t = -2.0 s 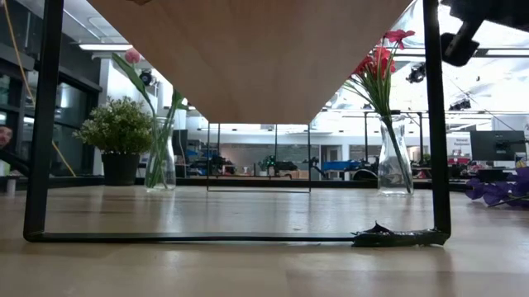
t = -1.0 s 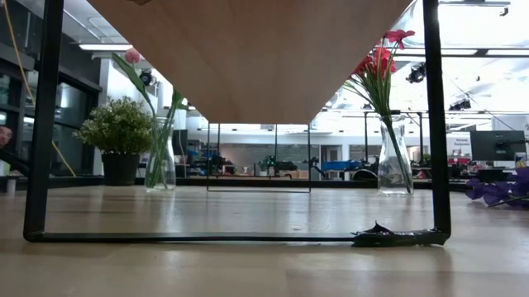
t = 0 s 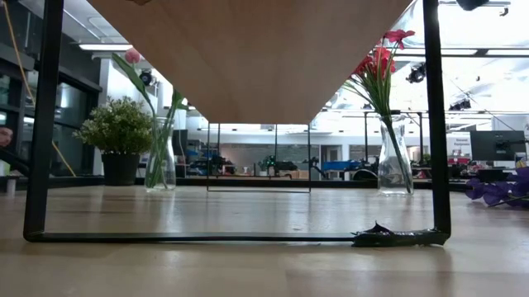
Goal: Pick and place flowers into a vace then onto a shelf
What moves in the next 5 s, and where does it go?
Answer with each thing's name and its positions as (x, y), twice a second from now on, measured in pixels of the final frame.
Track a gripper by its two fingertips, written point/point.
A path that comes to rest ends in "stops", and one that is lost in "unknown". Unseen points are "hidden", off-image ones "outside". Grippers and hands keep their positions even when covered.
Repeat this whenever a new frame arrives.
purple flower bunch: (508, 189) (508, 189) (508, 189) (508, 189) (508, 189) (508, 189) (508, 189) (508, 189) (517, 190) (522, 192) (523, 174)

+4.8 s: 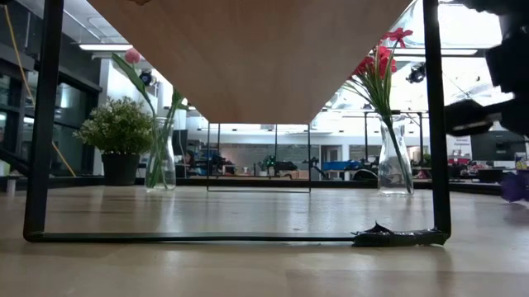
purple flower bunch: (523, 186) (522, 150) (504, 87) (484, 28) hidden hidden hidden hidden hidden hidden hidden
robot's right gripper: outside outside (480, 49)/(480, 49) outside outside outside outside outside outside stops

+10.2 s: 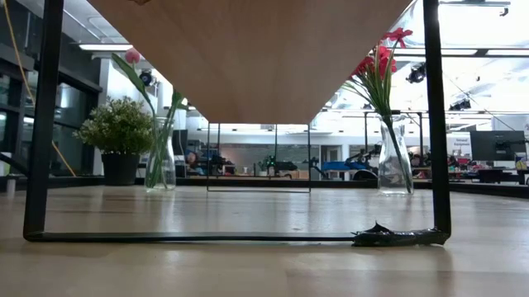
robot's right gripper: outside outside outside outside outside outside outside outside outside outside (434, 2)/(434, 2)

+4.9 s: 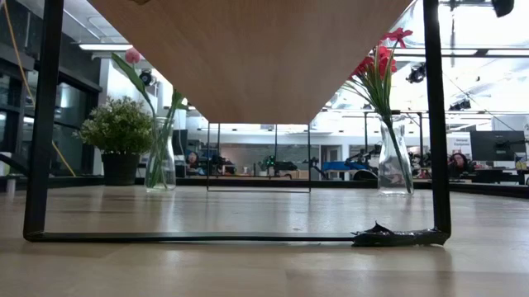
purple flower bunch: (452, 10) (457, 10) (462, 10) (455, 12) (437, 21) (424, 28) (416, 35) (409, 44) (406, 49) (404, 51) (405, 65)
robot's right gripper: outside (429, 15)/(429, 15) outside (452, 7)/(452, 7) (430, 34)/(430, 34) (422, 41)/(422, 41) (409, 48)/(409, 48) (403, 58)/(403, 58) (398, 64)/(398, 65) (394, 64)/(396, 66) (392, 69)/(397, 75)

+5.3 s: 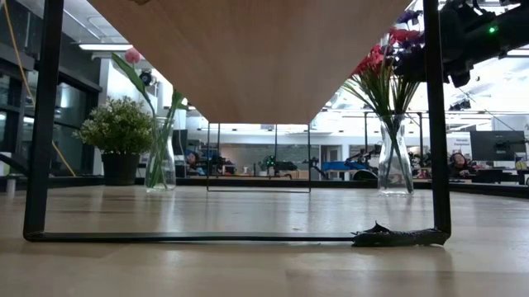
robot's left gripper: outside outside outside outside outside outside outside outside outside outside (142, 24)/outside
robot's right gripper: (394, 73)/(399, 80) (411, 71)/(413, 77) (421, 44)/(421, 53) (438, 6)/(433, 22) outside outside outside outside outside outside outside

